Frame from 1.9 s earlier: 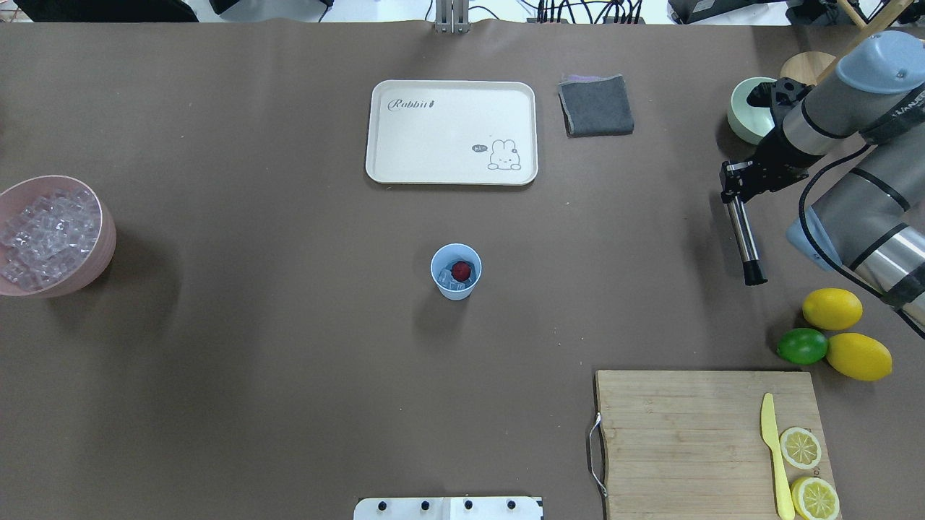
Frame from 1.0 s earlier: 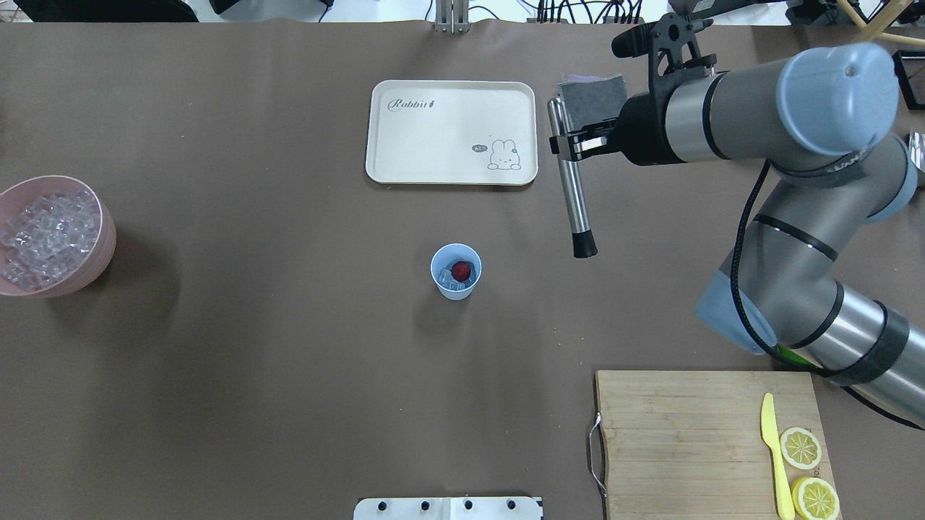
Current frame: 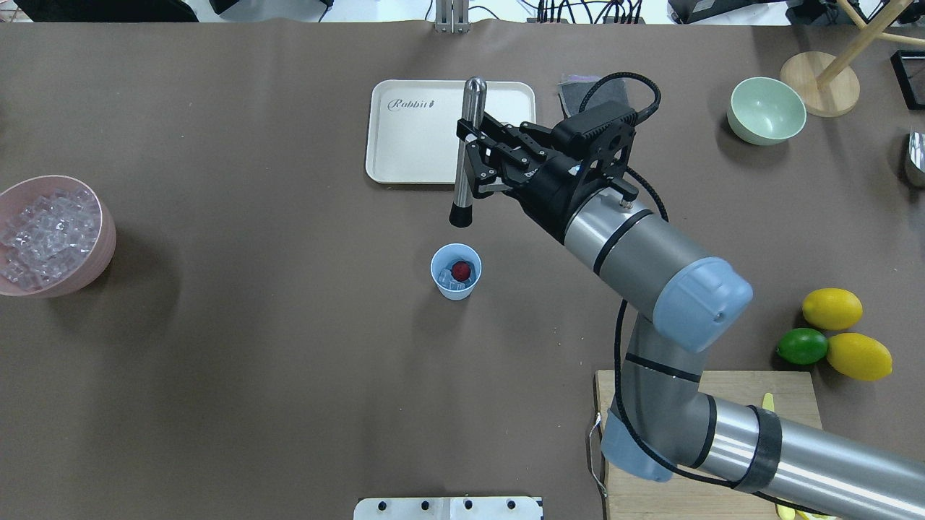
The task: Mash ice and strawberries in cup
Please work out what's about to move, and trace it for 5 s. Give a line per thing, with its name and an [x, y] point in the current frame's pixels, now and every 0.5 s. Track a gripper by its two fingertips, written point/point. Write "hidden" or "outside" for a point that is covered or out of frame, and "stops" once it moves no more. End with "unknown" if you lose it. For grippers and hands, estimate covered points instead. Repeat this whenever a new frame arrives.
steel muddler with black tip: [467, 153] [453, 184] [451, 220] [451, 228] [449, 215] [450, 204] [450, 210] [451, 216] [454, 218] [488, 146] [599, 159]
robot's right gripper: [456, 124]/[473, 118] [443, 158]/[460, 152] [436, 197]/[453, 191] [436, 205]/[453, 198] [433, 187]/[450, 180] [435, 182]/[452, 174] [438, 198]/[454, 191] [439, 204]/[455, 196] [435, 192]/[452, 184] [471, 116]/[489, 109] [575, 120]/[591, 118]

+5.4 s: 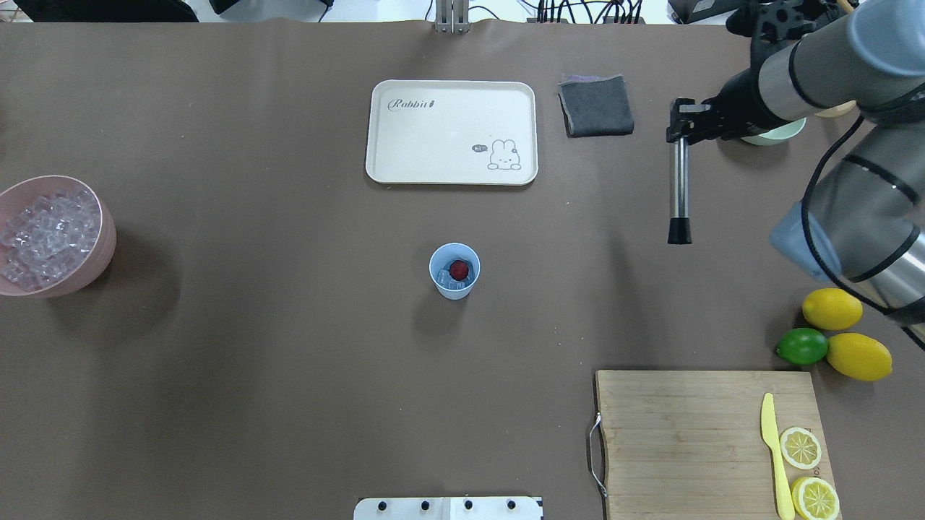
steel muddler with black tip: [679, 172] [739, 209] [753, 230] [757, 238] stops
robot's right gripper: [668, 139]/[684, 141] [724, 184]/[740, 185] [733, 207]/[748, 207] [735, 213]/[750, 212] [734, 204]/[775, 202] [816, 168]/[870, 167] outside outside outside outside outside

